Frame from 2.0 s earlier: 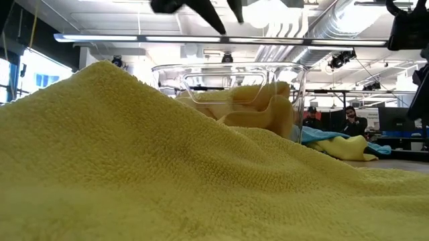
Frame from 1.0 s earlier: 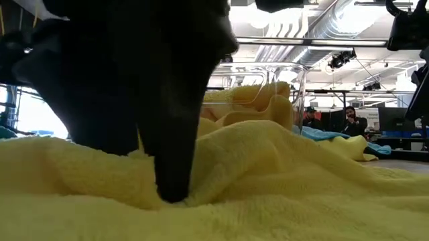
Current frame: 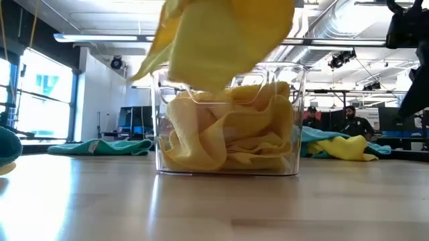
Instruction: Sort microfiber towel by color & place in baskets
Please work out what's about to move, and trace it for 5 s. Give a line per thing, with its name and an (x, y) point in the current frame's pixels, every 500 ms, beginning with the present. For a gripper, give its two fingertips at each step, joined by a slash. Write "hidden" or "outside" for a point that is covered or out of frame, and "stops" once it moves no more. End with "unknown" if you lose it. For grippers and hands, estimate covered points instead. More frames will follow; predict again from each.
yellow microfiber towel: (220, 30) (232, 44) (227, 54) (229, 82) (231, 110) (233, 106) (234, 103) (230, 102) (224, 102) stops
robot's left gripper: outside outside (199, 10)/(199, 10) (218, 70)/(218, 70) (211, 152)/(213, 153) (216, 128)/(220, 128) (217, 74)/(220, 71) (239, 119)/(241, 119) (228, 132)/(231, 132) (221, 36)/(222, 30) (193, 48)/(193, 43)
robot's right gripper: (399, 130)/(398, 136) (385, 123)/(390, 132) (379, 123)/(389, 133) (370, 123)/(383, 134) (369, 128)/(383, 138) (369, 128)/(383, 139) (369, 129)/(383, 139) (367, 127)/(382, 139) (366, 126)/(381, 138) (360, 121)/(374, 134) (315, 102)/(328, 109)

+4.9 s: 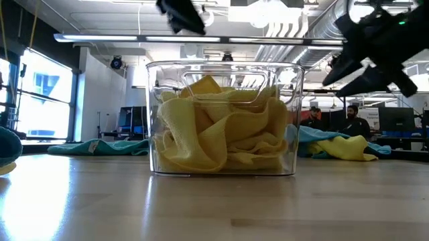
blue microfiber towel: (325, 137) (325, 137) (324, 130) (322, 122) (320, 96) (325, 125) (323, 119) (291, 84) (249, 76) (239, 84) hidden
yellow microfiber towel: (340, 147) (340, 147) (342, 141) (343, 134) (339, 114) (340, 138) (338, 133) (330, 135) stops
teal microfiber towel: (325, 152) (325, 152) (328, 150) (330, 147) (332, 141) (329, 150) stops
robot's left gripper: (205, 33)/(204, 27) (162, 62)/(164, 57) (155, 65)/(158, 60) (154, 63)/(156, 57) (139, 40)/(140, 36) (130, 45)/(130, 41) stops
robot's right gripper: (321, 100)/(333, 110) (312, 120)/(323, 121) (311, 144)/(322, 145) (320, 138)/(321, 138) (323, 89)/(324, 89) (330, 117)/(335, 118) (323, 106)/(323, 107) (297, 61)/(297, 61) (248, 35)/(248, 35) (226, 78)/(226, 78) (220, 140)/(220, 140)

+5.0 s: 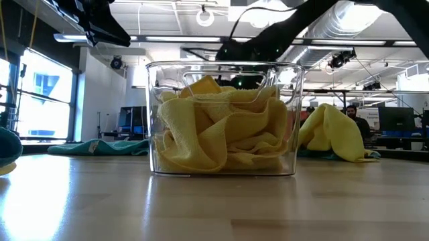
robot's left gripper: (131, 44)/(131, 40) (131, 45)/(131, 40) (131, 45)/(131, 40) (131, 45)/(131, 40) (131, 45)/(131, 40) (131, 44)/(131, 40) (131, 45)/(131, 41) (131, 46)/(132, 42) (122, 98)/(126, 98) (101, 141)/(106, 142) (104, 153)/(105, 154)
robot's right gripper: (220, 140)/(220, 140) (218, 142)/(222, 143) (222, 97)/(227, 99) (217, 119)/(220, 120) (218, 147)/(221, 148) (217, 122)/(221, 123) (232, 104)/(237, 106) (258, 85)/(263, 89) (278, 76)/(284, 82) (279, 72)/(285, 79) (287, 82)/(293, 87)

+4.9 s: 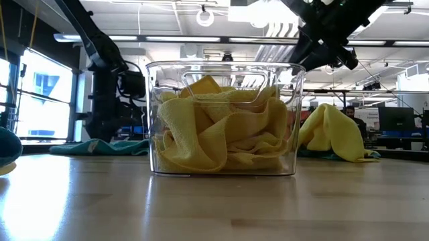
teal microfiber towel with tag: (105, 148) (117, 144) (151, 96) (211, 78) (227, 96) hidden hidden hidden hidden hidden hidden
robot's left gripper: (102, 152)/(105, 153) (121, 132)/(121, 132) (163, 56)/(163, 56) (214, 35)/(214, 35) (225, 64)/(225, 64) (239, 103)/(239, 103) (238, 129)/(238, 129) (241, 128)/(241, 128) (243, 128)/(248, 126) (236, 108)/(243, 105) (219, 99)/(226, 97)
robot's right gripper: (286, 81)/(293, 87) (307, 102)/(312, 104) (318, 111)/(318, 111) (317, 110)/(317, 110) (317, 110)/(317, 110) (317, 111)/(318, 112) (321, 115)/(321, 115) (321, 115)/(321, 115) (321, 115)/(321, 115) (320, 114)/(320, 114) (301, 88)/(301, 88)

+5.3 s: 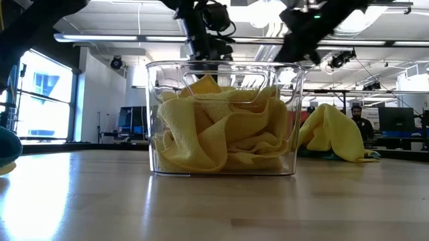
robot's left gripper: (209, 88)/(215, 87) (180, 80)/(185, 79) (137, 77)/(140, 74) (120, 69)/(124, 64) (116, 71)/(119, 67) (115, 72)/(118, 67) (115, 72)/(118, 67) (115, 72)/(118, 67) (114, 72)/(118, 67) (108, 77)/(111, 73) (110, 76)/(113, 71)
robot's right gripper: (272, 78)/(272, 78) (239, 79)/(239, 79) (223, 103)/(223, 103) (220, 146)/(220, 146) (217, 141)/(217, 141) (223, 111)/(223, 111) (224, 152)/(224, 152) (217, 135)/(217, 135) (225, 104)/(225, 104) (260, 92)/(260, 92) (311, 77)/(313, 78)

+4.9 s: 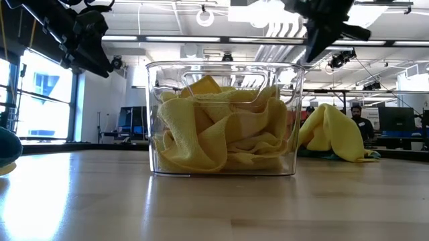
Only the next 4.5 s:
yellow microfiber towel: (221, 102) (221, 102) (221, 102) (221, 102) (221, 102) (221, 102) (221, 104) (222, 109) (223, 133) (223, 133)
yellow microfiber towel: (330, 135) (330, 136) (330, 141) (328, 127) (303, 59) (242, 43) (212, 56) (222, 82) (227, 119) (227, 119)
teal microfiber towel: (327, 151) (327, 151) (327, 151) (327, 149) (320, 142) (317, 152) stops
robot's left gripper: (110, 76)/(113, 71) (110, 76)/(112, 72) (117, 67)/(120, 62) (118, 66)/(119, 61) (114, 69)/(114, 65) stops
robot's right gripper: (305, 75)/(306, 75) (331, 112)/(345, 113) (323, 145)/(337, 146) (330, 121)/(330, 121) (295, 13)/(295, 13) outside (245, 30)/(245, 30) (227, 93)/(227, 93) (212, 173)/(212, 173) (206, 177)/(208, 177)

